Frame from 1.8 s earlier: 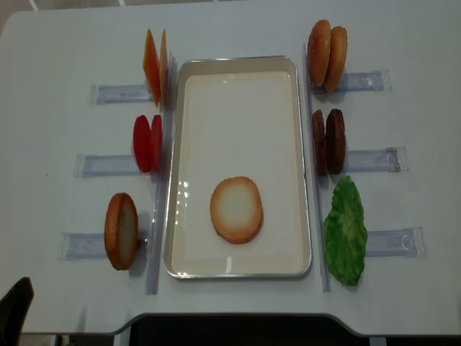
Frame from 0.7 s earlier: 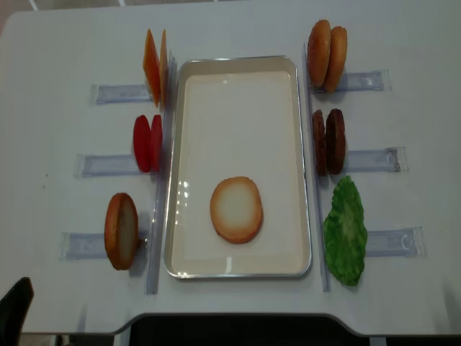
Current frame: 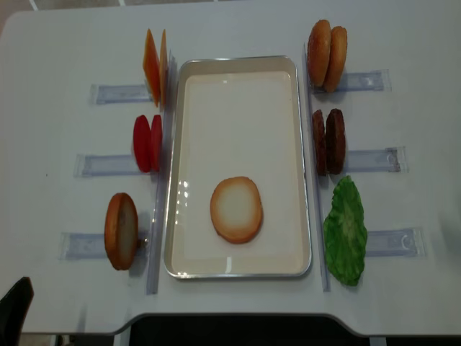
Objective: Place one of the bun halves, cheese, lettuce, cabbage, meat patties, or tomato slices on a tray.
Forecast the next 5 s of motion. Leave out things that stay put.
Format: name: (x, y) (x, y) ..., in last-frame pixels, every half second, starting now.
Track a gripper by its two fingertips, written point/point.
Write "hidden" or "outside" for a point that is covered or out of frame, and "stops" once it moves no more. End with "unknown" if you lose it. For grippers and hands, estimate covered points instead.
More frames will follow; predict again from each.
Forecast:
right gripper: outside outside outside (388, 193)/(441, 200) (344, 199)/(408, 207) (336, 202)/(396, 206) (338, 215)/(392, 215) (341, 225)/(390, 225) (347, 224)/(368, 224) (352, 226)/(358, 226) (351, 217)/(358, 216)

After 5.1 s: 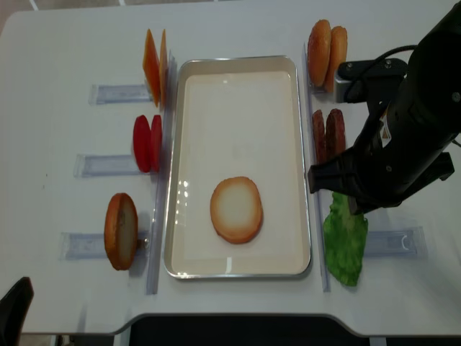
green lettuce leaf: (349, 218) (316, 197) (258, 171) (235, 170) (217, 189) (209, 191) (212, 197) (217, 196) (223, 198) (225, 201) (228, 204)
right gripper: (351, 213)/(358, 213) (317, 185)/(324, 185) (263, 158)/(270, 159) (240, 158)/(247, 160) (219, 178)/(225, 179) (210, 181)/(217, 182) (213, 187)/(220, 187) (219, 186)/(225, 186) (228, 187)/(235, 188) (232, 191)/(238, 191) (225, 193)/(261, 195)

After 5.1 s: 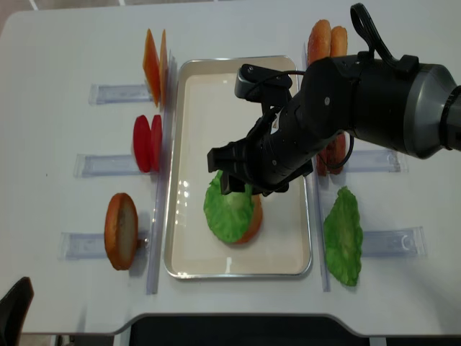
green lettuce leaf: (229, 204) (239, 205) stops
right gripper: (224, 193)/(265, 195) (232, 197)/(278, 197) (245, 165)/(292, 161) (267, 136)/(313, 127) (306, 94)/(352, 85) (382, 58)/(427, 55) (458, 48)/(460, 46) outside outside outside outside

